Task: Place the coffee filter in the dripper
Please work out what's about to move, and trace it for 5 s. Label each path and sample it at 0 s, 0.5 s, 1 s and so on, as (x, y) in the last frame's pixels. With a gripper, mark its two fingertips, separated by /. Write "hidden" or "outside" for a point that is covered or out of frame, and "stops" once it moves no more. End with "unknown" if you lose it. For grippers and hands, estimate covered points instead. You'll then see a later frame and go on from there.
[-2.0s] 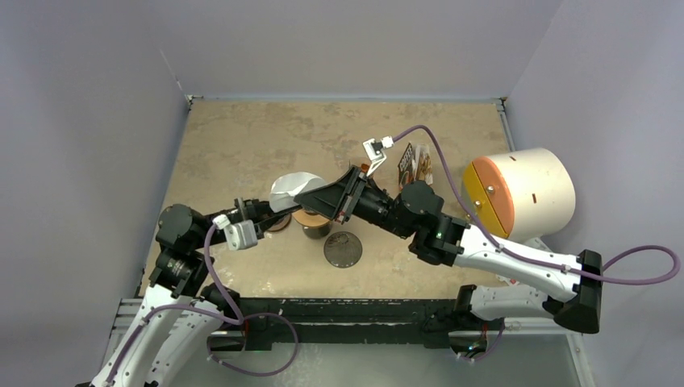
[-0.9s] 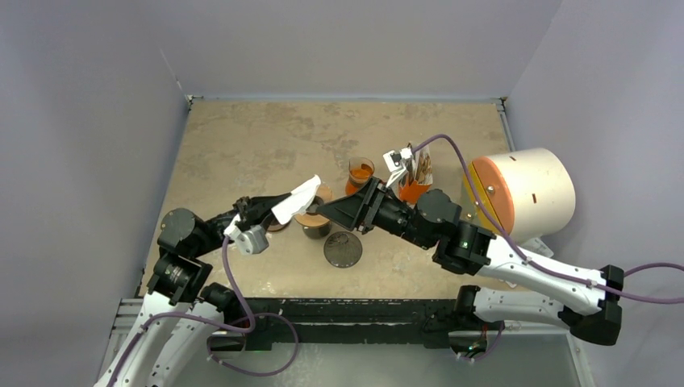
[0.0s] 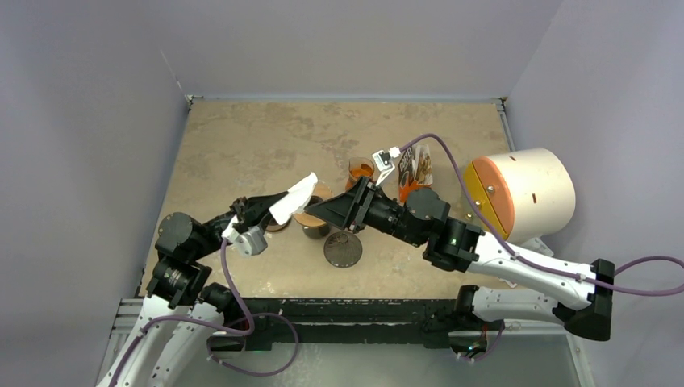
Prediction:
white paper coffee filter: (295, 199) (295, 199) (292, 201) (291, 204) (294, 205) (293, 209) (302, 209) (328, 203) (354, 198) (364, 194) hidden
robot's left gripper: (289, 192)/(290, 194) (289, 192)/(290, 194) (290, 194)/(290, 195) (291, 200)/(292, 202) (292, 201)/(292, 203) (291, 203)/(292, 204) (292, 206)/(293, 207) (296, 205)/(297, 209) (298, 191)/(306, 227) (302, 184)/(313, 212) (302, 187)/(312, 203)
robot's right gripper: (309, 208)/(314, 208) (305, 207)/(311, 207) (300, 206)/(306, 207) (300, 202)/(306, 202) (298, 202)/(303, 202) (296, 205)/(301, 206) (300, 204)/(300, 204) (321, 203)/(321, 203) (352, 202)/(352, 202) (371, 186)/(371, 186) (356, 187)/(356, 187)

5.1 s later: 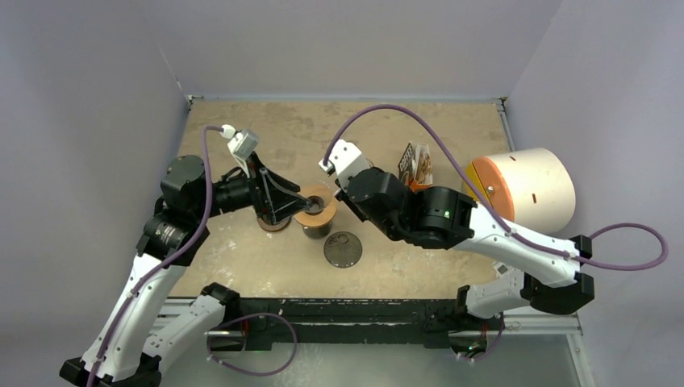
robot's left gripper: (300, 187)/(311, 201) (308, 193)/(320, 201) (314, 187)/(328, 193) (322, 193)/(338, 199) (320, 188)/(336, 195) (317, 186)/(334, 192) (321, 185)/(337, 190) (331, 186)/(332, 187) (322, 183)/(323, 183) (313, 185)/(315, 185) (312, 185)/(313, 186)
robot's right gripper: (352, 186)/(352, 186) (336, 178)/(336, 178) (333, 180)/(333, 180) (335, 182)/(335, 182) (338, 185)/(338, 185) (336, 190)/(336, 190) (330, 197)/(330, 197) (336, 200)/(336, 200) (345, 194)/(345, 194) (343, 193)/(343, 193) (333, 197)/(340, 194)

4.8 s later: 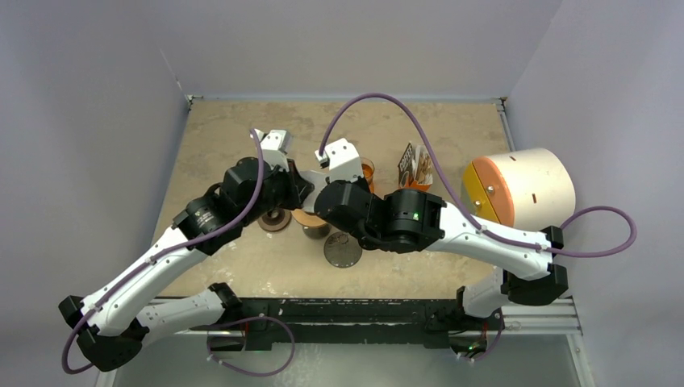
white paper coffee filter: (316, 190) (312, 197) (309, 198) (308, 202) (308, 205) (306, 206) (301, 206) (296, 205) (300, 202) (304, 199) (315, 199)
robot's left gripper: (311, 185)/(312, 185) (313, 186)/(314, 186) (312, 188)/(313, 189) (309, 188)/(310, 189) (307, 189)/(308, 189) (303, 187)/(305, 188) (304, 186)/(305, 186) (299, 186)/(301, 186) (294, 190)/(295, 190) (294, 191)/(296, 191) (293, 178)/(298, 179)
robot's right gripper: (342, 193)/(342, 193) (319, 201)/(336, 192) (310, 192)/(331, 183) (311, 175)/(330, 170) (304, 177)/(321, 173) (310, 181)/(322, 178) (306, 194)/(317, 191) (297, 202)/(304, 201) (307, 199)/(307, 199) (320, 196)/(320, 196) (319, 190)/(319, 190)

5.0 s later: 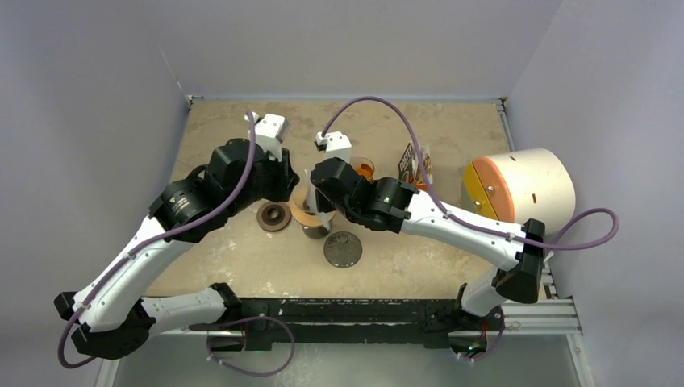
robot's left gripper: (292, 176)/(298, 178) (312, 187)/(315, 188) (318, 192)/(320, 192) (306, 193)/(307, 193) (311, 197)/(313, 197) (317, 195)/(318, 195) (315, 197)/(316, 197) (307, 197)/(309, 197) (302, 197)/(303, 197) (312, 192)/(314, 192) (315, 193)/(317, 194)

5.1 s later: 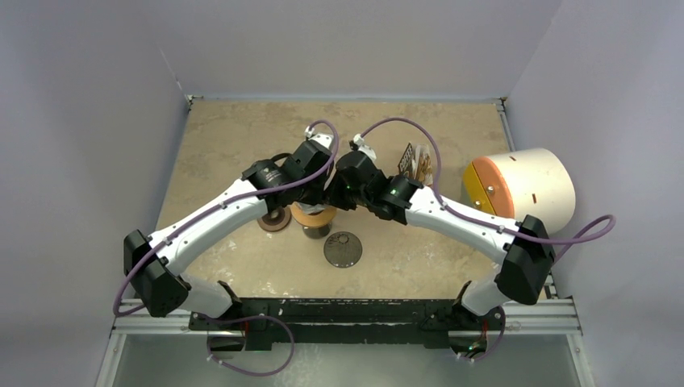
robot's right gripper: (320, 198)/(320, 198) (315, 195)/(315, 195) (314, 195)/(315, 196) (315, 195)/(320, 196) (327, 183)/(337, 186) (347, 183)/(359, 186) (349, 184)/(361, 187) (350, 186)/(362, 190) stops

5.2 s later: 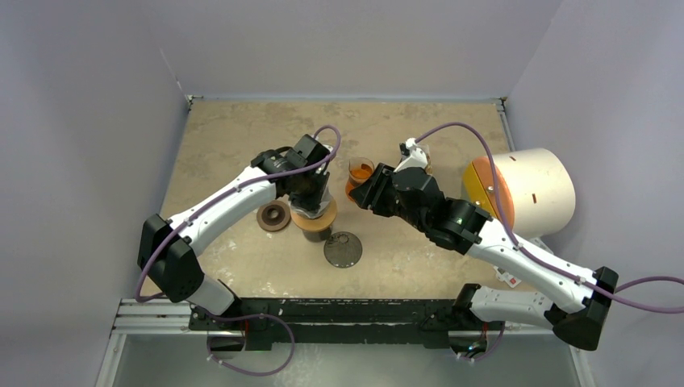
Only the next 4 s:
robot's left gripper: (312, 208)/(318, 210) (315, 209)/(316, 210) (317, 201)/(318, 201) (313, 192)/(314, 192) (298, 192)/(299, 193) (296, 196)/(297, 197) (301, 199)/(302, 200) stops
robot's right gripper: (352, 191)/(364, 194) (352, 191)/(364, 194) (352, 191)/(364, 194) (354, 200)/(363, 200) (348, 227)/(348, 227) (338, 237)/(338, 237) (325, 233)/(325, 233) (320, 231)/(320, 231) (317, 225)/(317, 225)

